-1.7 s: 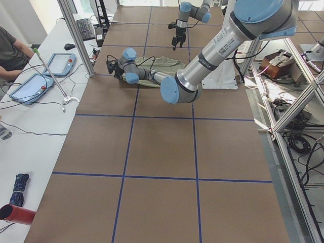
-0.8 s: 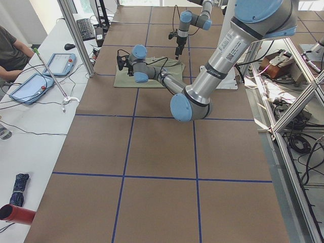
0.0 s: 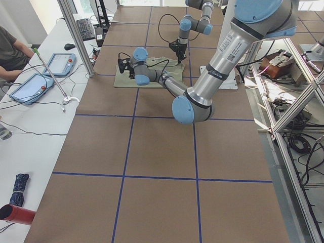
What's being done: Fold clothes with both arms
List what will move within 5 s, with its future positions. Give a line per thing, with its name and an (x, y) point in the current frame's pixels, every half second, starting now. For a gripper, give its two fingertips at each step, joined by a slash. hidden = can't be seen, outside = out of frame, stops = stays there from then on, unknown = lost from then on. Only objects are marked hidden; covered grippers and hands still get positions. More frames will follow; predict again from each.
robot's right gripper: (180, 64)/(179, 63) (177, 63)/(177, 62) (180, 58)/(180, 57) (185, 60)/(183, 58) (183, 60)/(181, 56) (179, 61)/(181, 57) (177, 63)/(181, 59) (177, 64)/(181, 59) (178, 64)/(181, 61) stops

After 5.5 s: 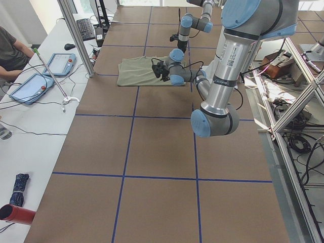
olive green shirt: (151, 71) (151, 71) (151, 71) (151, 71) (152, 71) (153, 71) (153, 70) (149, 71) (145, 72) stops
robot's left gripper: (160, 80)/(157, 73) (176, 85)/(172, 79) (183, 86)/(179, 81) (183, 84)/(182, 82) (183, 82)/(183, 82) (186, 75)/(186, 75) (180, 61)/(180, 61) (153, 66)/(153, 66) (139, 72)/(139, 72) (127, 80)/(127, 79) (122, 86)/(120, 80)
robot's right gripper: (179, 62)/(179, 61) (179, 62)/(179, 61) (179, 62)/(179, 61) (179, 62)/(179, 61) (179, 61)/(180, 61) (183, 56)/(183, 56) (178, 50)/(178, 50) (157, 50)/(158, 50) (146, 55)/(147, 55) (136, 60)/(138, 59) (126, 53)/(129, 49)

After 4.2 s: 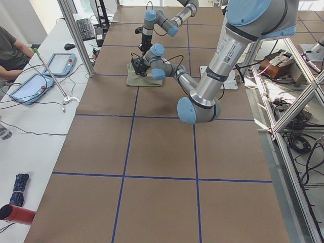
robot's left gripper: (136, 74)/(136, 73) (124, 83)/(123, 80) (122, 86)/(121, 80) (125, 92)/(125, 86) (119, 113)/(122, 106) (117, 135)/(122, 127) (120, 142)/(125, 133) (119, 149)/(127, 134) (118, 161)/(126, 145) (121, 165)/(129, 149) (121, 164)/(129, 148)
robot's right gripper: (144, 56)/(144, 56) (132, 60)/(134, 58) (126, 51)/(129, 46) (127, 38)/(131, 34) (133, 22)/(134, 18) (142, 12)/(143, 8) (148, 10)/(148, 6) (149, 10)/(149, 6) (151, 12)/(151, 8) stops

